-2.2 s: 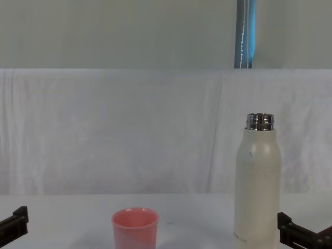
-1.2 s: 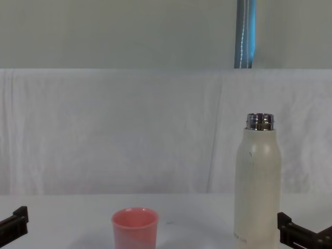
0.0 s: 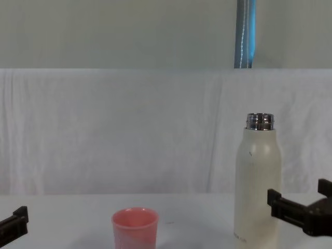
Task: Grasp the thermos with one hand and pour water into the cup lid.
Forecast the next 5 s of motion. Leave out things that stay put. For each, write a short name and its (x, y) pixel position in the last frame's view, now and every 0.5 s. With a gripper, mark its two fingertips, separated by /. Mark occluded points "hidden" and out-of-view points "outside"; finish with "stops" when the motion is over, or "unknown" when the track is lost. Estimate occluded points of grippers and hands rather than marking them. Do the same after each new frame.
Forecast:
robot's right gripper: (272, 195)/(322, 187) (264, 172)/(308, 165) (261, 148)/(304, 145) (253, 141)/(295, 138) (245, 144)/(285, 141) (241, 146)/(282, 144) (241, 148)/(282, 146) (238, 153)/(278, 152) (236, 159)/(275, 159) (235, 167)/(275, 168) (234, 168)/(273, 168)

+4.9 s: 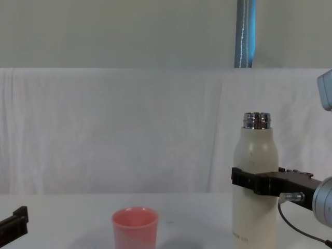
cream thermos bottle: (255, 187) (255, 187) (255, 187) (255, 187) (255, 173) (255, 158) (243, 158) (225, 165) (214, 172) stops
robot's right gripper: (234, 168)/(274, 169) (234, 168)/(274, 168) (235, 168)/(273, 168) (235, 168)/(273, 168) (234, 161)/(272, 161) (233, 145)/(270, 133) (218, 156)/(250, 129) (199, 173)/(226, 137) (191, 183)/(214, 144) stops

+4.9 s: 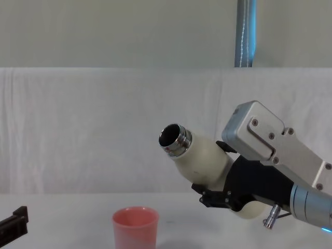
cream thermos bottle: (214, 172) (208, 172) (197, 174) (194, 174) (193, 172) (200, 168) (201, 171) stops
robot's right gripper: (192, 183)/(215, 144) (189, 184)/(208, 142) (179, 192)/(191, 147) (178, 194)/(187, 149) (177, 190)/(185, 147) (185, 187)/(191, 144) (187, 192)/(191, 149) (186, 195)/(188, 152) stops

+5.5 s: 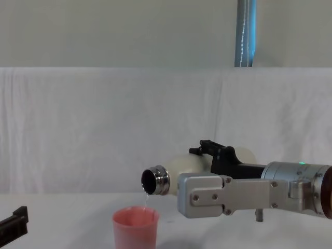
cream thermos bottle: (202, 172) (203, 172) (204, 172) (203, 171) (203, 171) (202, 170) (200, 169) (205, 167) (221, 156) (236, 150) (248, 146)
robot's right gripper: (188, 194)/(189, 151) (189, 194)/(190, 151) (190, 193)/(190, 151) (189, 193)/(190, 151) (189, 192)/(190, 150) (189, 193)/(190, 150) (185, 192)/(188, 148) (186, 187)/(194, 143) (201, 169)/(217, 127) (212, 153)/(238, 119) (223, 141)/(255, 118)

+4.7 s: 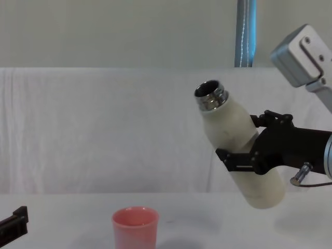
cream thermos bottle: (242, 148) (252, 145) (252, 157) (252, 169) (252, 179) (248, 183) (246, 185) stops
robot's right gripper: (216, 149)/(244, 119) (226, 139)/(260, 119) (228, 151)/(264, 137) (230, 158)/(268, 151) (231, 161)/(269, 158) (228, 166)/(265, 162) (226, 168)/(263, 164) stops

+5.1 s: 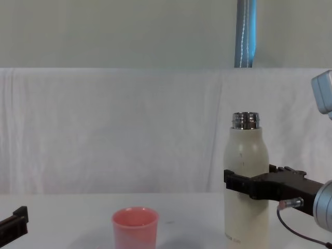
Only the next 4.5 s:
robot's right gripper: (225, 170)/(264, 166) (233, 174)/(272, 170) (239, 176)/(278, 172) (254, 178)/(294, 177) (270, 176)/(313, 177) (272, 167)/(317, 165) (273, 171)/(319, 164) (264, 189)/(311, 181) (256, 206)/(302, 195) (255, 214)/(301, 204)

